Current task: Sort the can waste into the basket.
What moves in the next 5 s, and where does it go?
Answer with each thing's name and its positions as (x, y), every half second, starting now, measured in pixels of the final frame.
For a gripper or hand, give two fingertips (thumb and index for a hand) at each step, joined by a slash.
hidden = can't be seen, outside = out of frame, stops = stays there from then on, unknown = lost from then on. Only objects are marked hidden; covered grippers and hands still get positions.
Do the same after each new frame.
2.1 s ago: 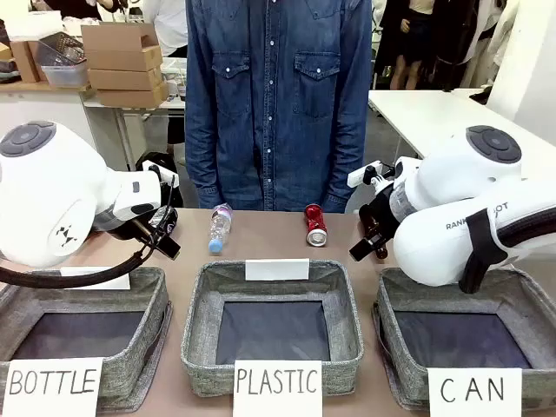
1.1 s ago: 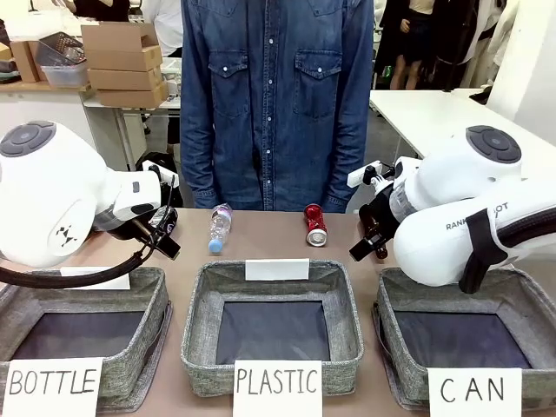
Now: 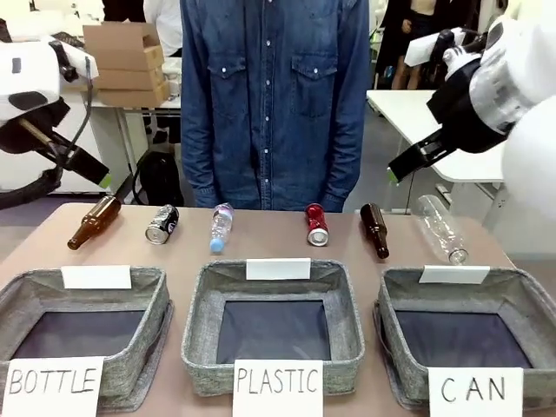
brown glass bottle: (95, 222) (95, 222) (95, 222) (95, 222) (95, 222) (96, 222) (105, 227) (248, 87) (239, 46) (188, 124) (127, 231)
hand on the left: outside outside outside outside outside (162, 199)/(149, 204) (124, 222)/(96, 226) (238, 80)/(260, 111) (229, 44)/(253, 64) (188, 122)/(193, 138) (138, 228)/(119, 242)
robot's left gripper: (102, 180)/(61, 155) (133, 195)/(113, 176) (31, 146)/(53, 166) (18, 155)/(35, 186) (10, 154)/(30, 187) (14, 155)/(29, 187) (32, 163)/(36, 192) (4, 154)/(11, 186) (21, 160)/(27, 192) outside outside
robot's right gripper: (432, 152)/(389, 172) (425, 168)/(385, 170) (496, 161)/(486, 107) (531, 157)/(538, 97) (532, 163)/(536, 101) stops

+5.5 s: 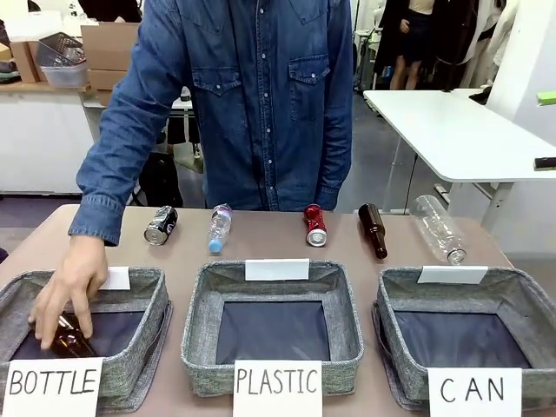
brown glass bottle: (66, 339) (62, 338) (58, 337) stops
black Pepsi can: (162, 225) (162, 225) (162, 225) (162, 225) (162, 225) (162, 225) (162, 225) (162, 225) (157, 226) (96, 185) (37, 151)
dark brown glass bottle: (374, 229) (374, 229) (374, 229) (374, 229) (374, 229) (374, 229) (364, 218) (315, 159) (271, 49) (267, 44) (252, 35)
hand on the left: (88, 334)/(46, 347) outside outside outside outside outside outside outside outside (257, 37)/(267, 69) (254, 35)/(266, 54)
hand on the right: outside outside outside outside outside outside (348, 190)/(366, 203) (304, 142)/(308, 168) (286, 51)/(276, 56) (284, 49)/(274, 53) (297, 123)/(294, 131)
robot's left gripper: outside outside (11, 158)/outside (112, 178)/(83, 187) (161, 212)/(132, 208) (177, 221)/(149, 219) (169, 230)/(160, 229) (164, 232)/(163, 232) (165, 231)/(153, 230) (120, 196)/(108, 199) outside

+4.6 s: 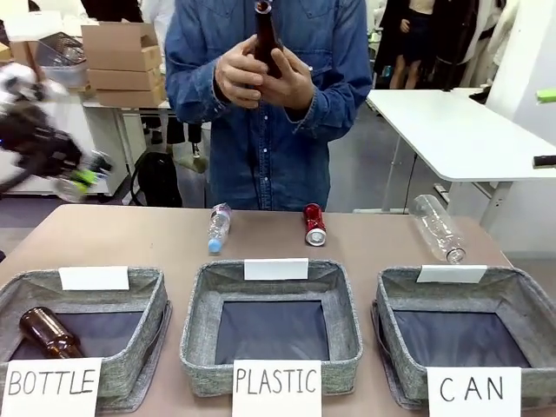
black Pepsi can: (83, 176) (25, 144) hidden hidden hidden hidden (139, 101) (253, 151) (395, 214) (437, 264) (439, 292)
dark brown glass bottle: (266, 43) (249, 32) (176, 139) (108, 281) (100, 326) (93, 326) stops
hand on the left: (257, 37)/(267, 69) (253, 35)/(266, 51) (189, 140)/(180, 153) (125, 274)/(93, 292) (146, 265)/(123, 281) (179, 188)/(169, 201) outside outside outside (223, 188)/(220, 200) (230, 203)/(218, 214)
hand on the right: (284, 49)/(274, 52) (301, 142)/(299, 150) (317, 194)/(321, 201) (324, 208)/(330, 212) (322, 206)/(328, 211) outside outside outside outside outside outside
robot's left gripper: (101, 185)/(90, 188) outside outside outside outside outside (64, 91)/(74, 105) (271, 154)/(264, 156) (396, 223)/(384, 216) (440, 279)/(429, 269) (452, 300)/(431, 275)
robot's right gripper: (533, 162)/(538, 100) (533, 161)/(537, 99) (533, 161)/(538, 99) (533, 161)/(538, 99) (533, 161)/(538, 98) (533, 161)/(538, 98) (533, 160)/(538, 98) (533, 160)/(538, 98) (547, 166)/(550, 104) outside outside

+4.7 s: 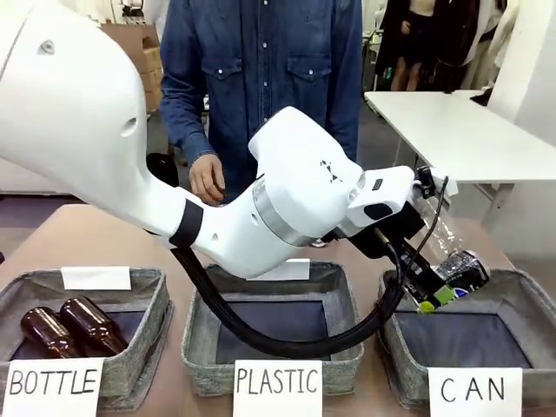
black Pepsi can: (449, 282) (432, 298) (448, 318) (463, 339) (476, 355) stops
small plastic bottle with blue cap: hidden hidden hidden hidden (272, 51) (272, 116) (267, 281) (261, 321) (255, 323) stops
hand on the left: (223, 188)/(220, 200) (234, 213)/(217, 223) (240, 156)/(243, 164) (247, 99)/(269, 105) (252, 53)/(291, 58) (255, 112)/(285, 133) (276, 271)/(269, 291) (263, 259)/(252, 272) (240, 197)/(235, 205) outside outside
robot's left gripper: (449, 296)/(439, 284) (449, 297)/(427, 270) (448, 291)/(422, 261) (403, 264)/(376, 244) (251, 231)/(236, 231) (106, 162)/(110, 193) (49, 133)/(67, 176) (63, 133)/(77, 175) stops
robot's right gripper: outside outside outside outside outside (437, 220)/(416, 170) (382, 198)/(372, 143) (388, 206)/(374, 153) (388, 206)/(374, 153) (387, 211)/(367, 163) (365, 207)/(328, 187)

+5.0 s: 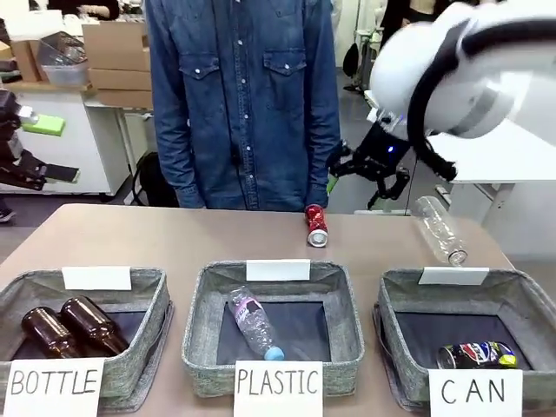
small plastic bottle with blue cap: (254, 323) (254, 323) (254, 323) (254, 323) (254, 323) (254, 323) (254, 323) (252, 323) (224, 319) (230, 321) (230, 321)
large clear plastic bottle: (439, 229) (439, 229) (439, 229) (383, 169) (328, 108) (298, 74) (296, 189) (280, 323) stops
hand on the right: outside outside (414, 219)/(453, 220) (372, 158)/(385, 171) (330, 97)/(317, 121) (307, 63)/(280, 90) (318, 171)/(304, 221) (274, 295)/(285, 317) (290, 222)/(310, 238) (315, 187)/(319, 196) (307, 207)/(314, 211)
robot's right gripper: (365, 207)/(328, 187) (367, 209)/(328, 195) (372, 206)/(330, 202) (443, 231)/(388, 224) (502, 261)/(448, 252) (489, 236)/(438, 231) (454, 216)/(415, 218) (480, 224)/(447, 218) (483, 229)/(446, 224) (475, 233)/(437, 228) (394, 221)/(361, 217)

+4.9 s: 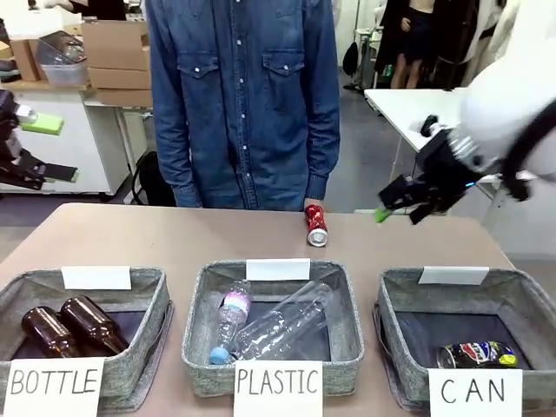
red soda can: (315, 225) (315, 225) (315, 225) (314, 225) (310, 226) (316, 226) (322, 225) (373, 218) (439, 223) (463, 231) (452, 272)
robot's right gripper: (411, 223)/(377, 219) (338, 226)/(307, 222) (327, 231)/(295, 230) (321, 234)/(296, 235) (311, 237)/(305, 237) (316, 235)/(301, 235) (325, 236)/(309, 237) (382, 218)/(365, 219) (460, 241)/(444, 238) (479, 247)/(461, 243) (481, 246)/(456, 240)

